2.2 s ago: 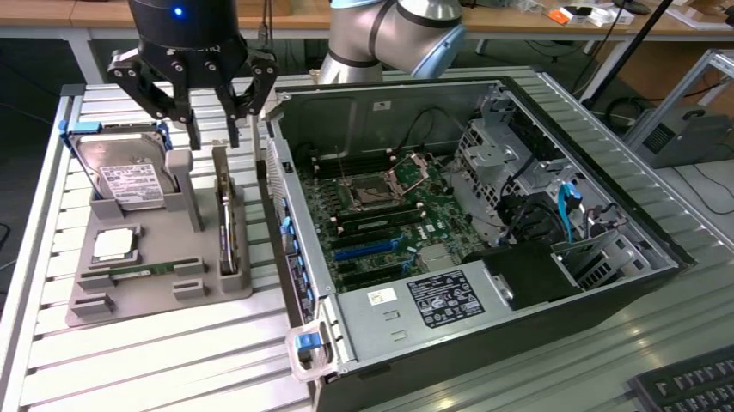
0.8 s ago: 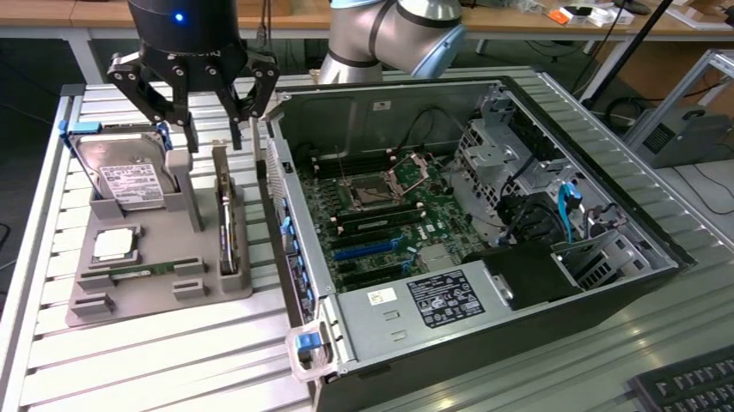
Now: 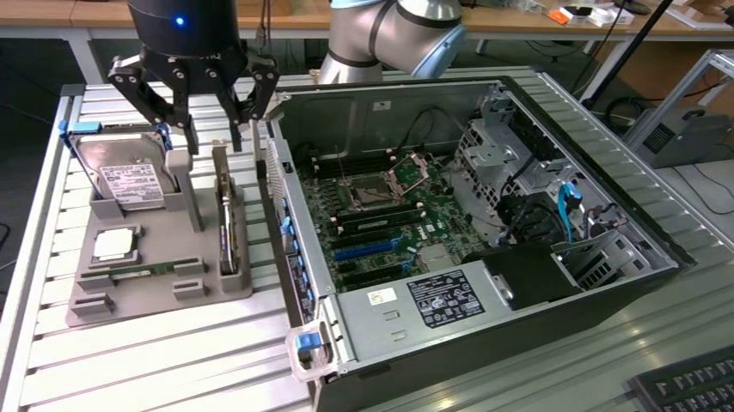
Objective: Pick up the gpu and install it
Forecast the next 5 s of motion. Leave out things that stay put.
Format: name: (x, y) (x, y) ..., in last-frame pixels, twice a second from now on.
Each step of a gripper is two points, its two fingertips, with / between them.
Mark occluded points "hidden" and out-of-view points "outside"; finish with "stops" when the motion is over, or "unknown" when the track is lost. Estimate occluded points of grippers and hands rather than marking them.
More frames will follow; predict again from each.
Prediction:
gripper: (235, 145)/(196, 148) (235, 146)/(197, 149) (235, 148)/(197, 150) (235, 149)/(197, 151) (235, 150)/(197, 153) (236, 151)/(198, 154) (236, 154)/(198, 157) (237, 159)/(199, 162) (237, 164)/(200, 167) stops

